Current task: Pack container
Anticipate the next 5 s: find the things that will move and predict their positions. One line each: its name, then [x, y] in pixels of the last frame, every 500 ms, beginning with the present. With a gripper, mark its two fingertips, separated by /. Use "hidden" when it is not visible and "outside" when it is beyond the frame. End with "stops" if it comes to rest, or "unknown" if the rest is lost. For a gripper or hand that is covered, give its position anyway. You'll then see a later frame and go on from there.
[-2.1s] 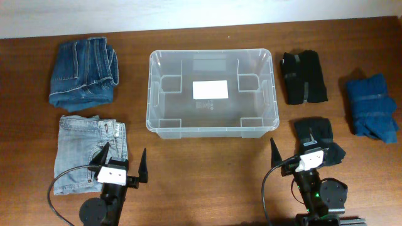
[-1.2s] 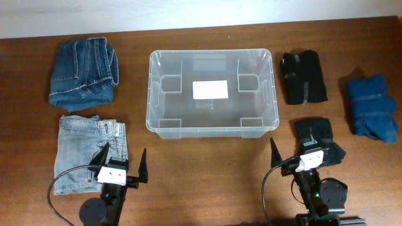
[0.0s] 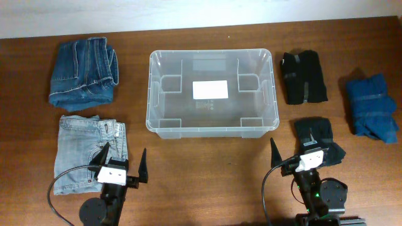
robot's right gripper: [272, 139]/[306, 131] [272, 139]/[306, 131] [272, 139]/[306, 131] [272, 139]/[306, 131] [272, 139]/[306, 131] [272, 139]/[306, 131] [272, 139]/[306, 131] [272, 139]/[306, 131] [263, 143]/[295, 131] [287, 120]/[330, 111] [315, 71]/[352, 68]

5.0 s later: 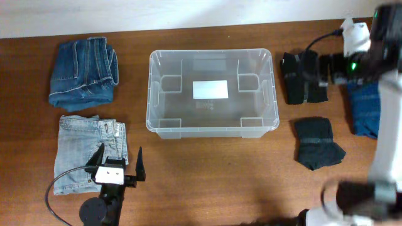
black taped garment bundle: [304, 77] [304, 77] [304, 77] [304, 77] [304, 77] [295, 77] [294, 75] [306, 49] [273, 26] [202, 64] [180, 87]
robot's right gripper: [315, 71]/[352, 68] [320, 78]/[347, 82] [323, 84]/[345, 88] [315, 80]/[336, 82] [311, 85]/[332, 88] [299, 85]/[313, 86] [305, 83]/[305, 83] [314, 53]/[315, 53] [273, 28]/[273, 28] [202, 64]/[203, 64] [185, 86]/[186, 86]

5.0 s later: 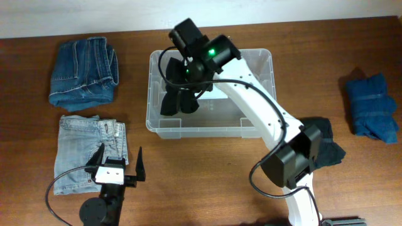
black taped garment bundle: [180, 87] [178, 96] [184, 104] [185, 104] [185, 104] [184, 104] [183, 104] stops
robot's right gripper: [185, 86]/[186, 86] [183, 96]/[183, 96] [173, 99]/[195, 101] [199, 97]/[219, 97] [227, 92]/[227, 92] [221, 107]/[221, 107] [204, 109]/[204, 109] [204, 107]/[212, 107] [224, 59]/[257, 57] [314, 49]/[355, 52] [355, 68]/[396, 73]

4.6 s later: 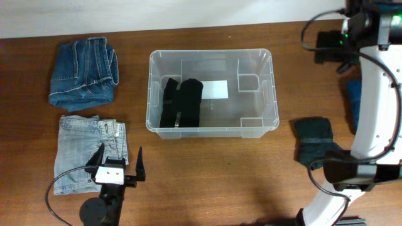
blue taped garment bundle: [371, 108] [371, 108] [371, 108] [372, 108] [373, 109] [374, 109] [371, 104] [368, 99] [345, 60] [272, 71] [242, 85]
robot's right gripper: [322, 58]/[364, 59] [359, 77]/[398, 81] [359, 103]/[394, 100] [355, 114]/[387, 109] [358, 118]/[389, 111] [368, 117]/[399, 111] [377, 118]/[386, 117] [370, 108]/[372, 109] [340, 44]/[342, 44] [253, 57]/[255, 57] [226, 80]/[227, 80]

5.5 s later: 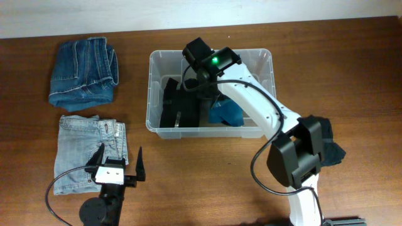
blue taped garment bundle: [223, 99] [220, 101] [220, 100] stops
robot's right gripper: [218, 95]/[220, 95] [214, 102]/[217, 102] [207, 102]/[220, 102] [236, 82]/[239, 81] [252, 86]/[252, 86] [249, 104]/[249, 104] [236, 109]/[236, 109] [235, 105]/[235, 105] [204, 92]/[204, 92] [204, 100]/[204, 100] [202, 91]/[202, 91]

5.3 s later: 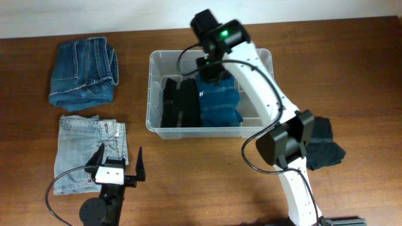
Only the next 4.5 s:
dark charcoal garment bundle: [318, 143] [318, 143] [318, 143] [318, 143] [318, 143] [318, 143] [318, 143] [320, 137] [323, 131] [325, 125]
robot's right gripper: [212, 80]/[221, 78] [234, 53]/[270, 50] [315, 91]/[359, 102] [314, 127]/[350, 138] [311, 140]/[337, 150] [308, 147]/[337, 157] [310, 156]/[339, 163] [317, 139]/[345, 148] [322, 124]/[351, 131] [319, 128]/[347, 130]

